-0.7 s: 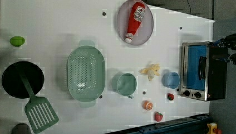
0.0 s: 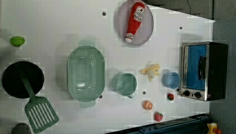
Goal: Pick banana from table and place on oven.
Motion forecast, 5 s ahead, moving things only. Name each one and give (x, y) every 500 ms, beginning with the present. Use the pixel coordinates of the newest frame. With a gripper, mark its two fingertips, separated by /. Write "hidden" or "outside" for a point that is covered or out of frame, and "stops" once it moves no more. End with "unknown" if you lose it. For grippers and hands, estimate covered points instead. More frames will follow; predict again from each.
peeled toy banana: (150, 71) (150, 71) (150, 71) (150, 71) (152, 74) (151, 75) (156, 70) (186, 71) (219, 71) (232, 73) (233, 75)
black two-finger gripper: outside outside (167, 74)/(176, 87) (161, 61)/(168, 74) (147, 70)/(156, 81) (147, 72)/(153, 76) (153, 68)/(159, 72) (183, 67)/(190, 71) (216, 67)/(224, 69) (227, 67)/(235, 69) outside

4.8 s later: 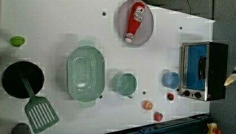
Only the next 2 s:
peeled toy banana: (235, 75) (231, 75) (228, 74) (223, 73) (219, 72)

